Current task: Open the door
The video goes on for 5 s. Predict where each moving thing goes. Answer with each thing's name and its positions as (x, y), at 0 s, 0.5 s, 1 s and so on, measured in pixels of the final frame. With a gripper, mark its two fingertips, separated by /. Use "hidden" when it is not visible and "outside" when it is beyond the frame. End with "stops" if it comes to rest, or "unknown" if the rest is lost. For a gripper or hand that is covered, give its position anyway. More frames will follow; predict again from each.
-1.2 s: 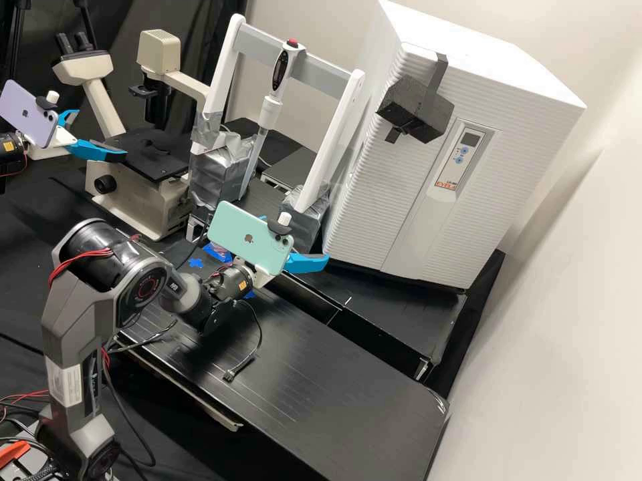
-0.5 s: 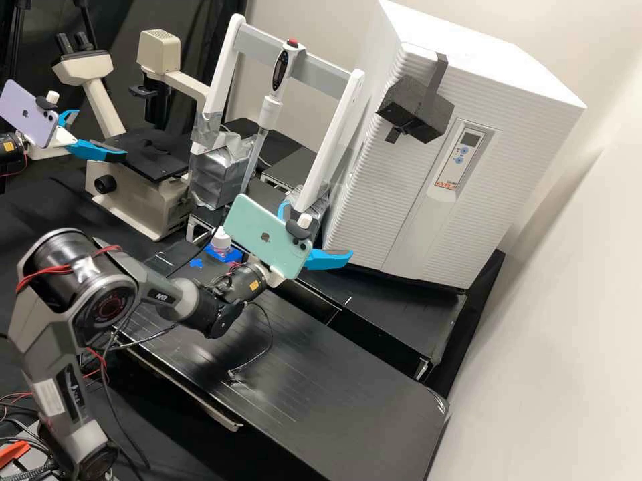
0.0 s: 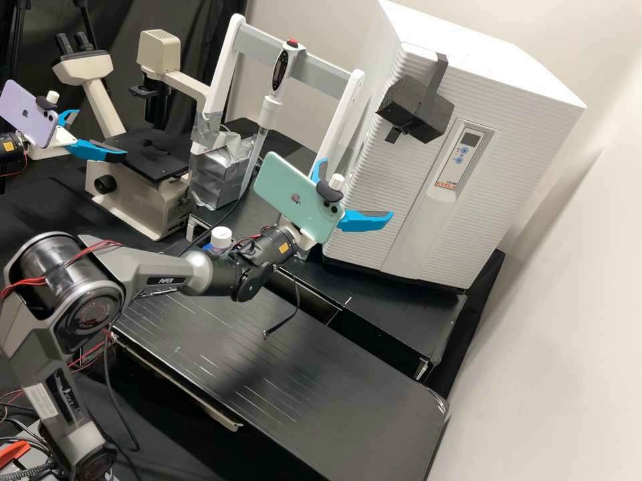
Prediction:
right gripper: (393, 213)/(329, 160) (401, 203)/(339, 149) (409, 197)/(349, 142) (418, 206)/(358, 151) (414, 201)/(357, 150) (413, 201)/(356, 150) (411, 199)/(357, 151) (406, 190)/(357, 151) (397, 180)/(359, 155) (393, 175)/(361, 157) (393, 174)/(361, 156)

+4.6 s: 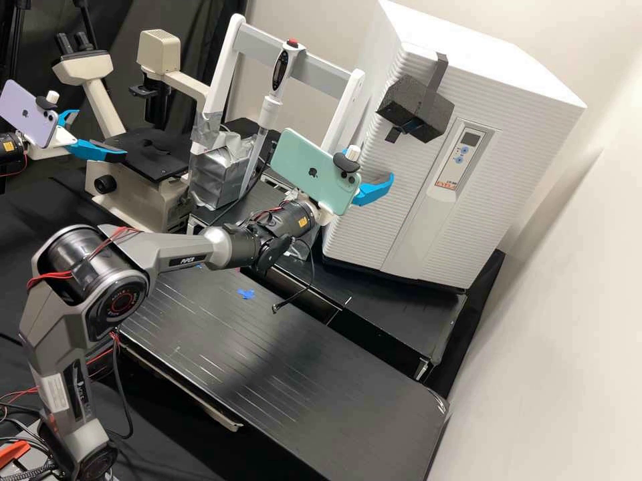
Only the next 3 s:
white incubator door: (444, 171) (444, 171) (445, 173) (449, 178) (460, 193) (474, 210) (485, 224)
right gripper: (393, 174)/(361, 157) (393, 174)/(361, 155) (390, 176)/(363, 159) (390, 186)/(367, 170) (408, 219)/(392, 203) (408, 249)/(397, 231) (382, 261)/(370, 243)

